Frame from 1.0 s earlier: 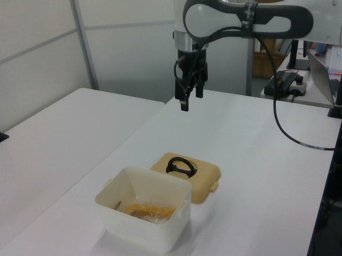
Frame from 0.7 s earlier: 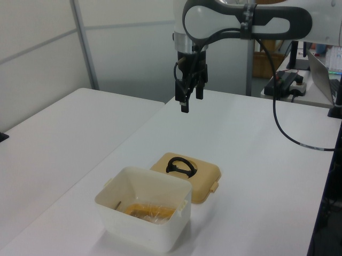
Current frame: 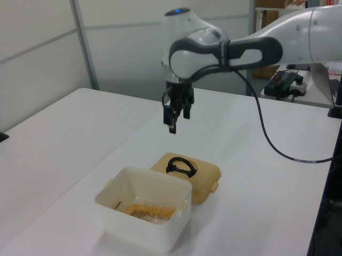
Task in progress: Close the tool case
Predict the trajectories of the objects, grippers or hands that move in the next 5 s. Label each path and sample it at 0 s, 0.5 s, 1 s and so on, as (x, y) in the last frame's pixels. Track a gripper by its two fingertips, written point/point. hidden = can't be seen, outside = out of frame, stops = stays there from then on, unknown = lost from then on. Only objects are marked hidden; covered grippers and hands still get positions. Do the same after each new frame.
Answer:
tan case lid with black handle: (183, 177) (183, 177) (183, 177) (183, 177) (183, 176) (184, 150) (192, 126) (167, 153) (158, 173) (155, 186) (148, 188)
gripper: (186, 120)/(173, 134) (196, 135)/(184, 148) (194, 148)/(181, 162) (188, 159)/(181, 167) (185, 162)/(183, 164) (189, 134)/(187, 135) (200, 106)/(199, 108) (171, 135)/(169, 136) (160, 154)/(158, 155) (156, 166)/(154, 168) (150, 173)/(148, 175)

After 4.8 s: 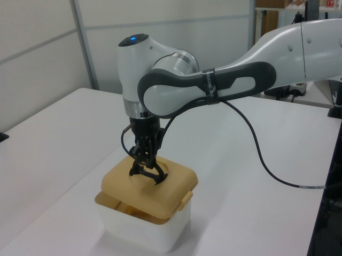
tan case lid with black handle: (150, 185) (147, 193) stops
gripper: (152, 166)/(150, 168) (147, 175)/(143, 180) (149, 165)/(135, 181) (176, 125)/(159, 141) (207, 95)/(192, 108) (216, 94)/(203, 107) (217, 94)/(203, 107) (215, 94)/(201, 106) stops

